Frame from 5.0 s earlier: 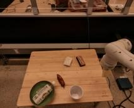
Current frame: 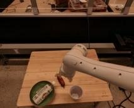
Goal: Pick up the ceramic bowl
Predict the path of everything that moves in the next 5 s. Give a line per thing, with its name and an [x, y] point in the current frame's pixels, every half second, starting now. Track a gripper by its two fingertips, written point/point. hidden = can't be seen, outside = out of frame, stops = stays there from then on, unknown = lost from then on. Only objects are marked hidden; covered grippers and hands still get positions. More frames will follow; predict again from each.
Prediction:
robot's right gripper: [70, 80]/[55, 75] [67, 80]/[52, 77] [66, 80]/[52, 78] [63, 81]/[49, 80] [62, 82]/[48, 83] [60, 83]/[48, 84] [59, 85]/[47, 86] [59, 86]/[44, 87] [59, 87]/[43, 88] [60, 87]/[44, 88] [62, 88]/[46, 89]

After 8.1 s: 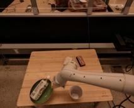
plastic bottle with white label: [40, 89] [43, 92] [41, 90] [40, 90] [40, 90] [40, 90] [40, 90] [40, 90] [40, 90] [39, 90] [39, 90]
robot's right gripper: [53, 86]/[52, 86] [53, 84]/[52, 84] [54, 85]/[49, 85] [60, 86]/[46, 86] [60, 86]/[45, 87] [59, 87]/[45, 88] [58, 88]/[47, 89] [57, 89]/[47, 90] [55, 90]/[46, 91] [55, 90]/[45, 91] [54, 89]/[45, 90]

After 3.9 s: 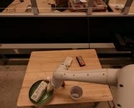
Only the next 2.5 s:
green ceramic bowl: [41, 92] [41, 92] [41, 92] [38, 93] [38, 93] [38, 91]
plastic bottle with white label: [40, 90] [40, 90] [39, 90] [37, 91] [36, 90] [36, 89]
robot's right gripper: [56, 90]/[46, 91] [55, 90]/[45, 91] [55, 89]/[45, 91] [52, 88]/[45, 89] [50, 89]/[48, 89] [49, 85]/[47, 85]

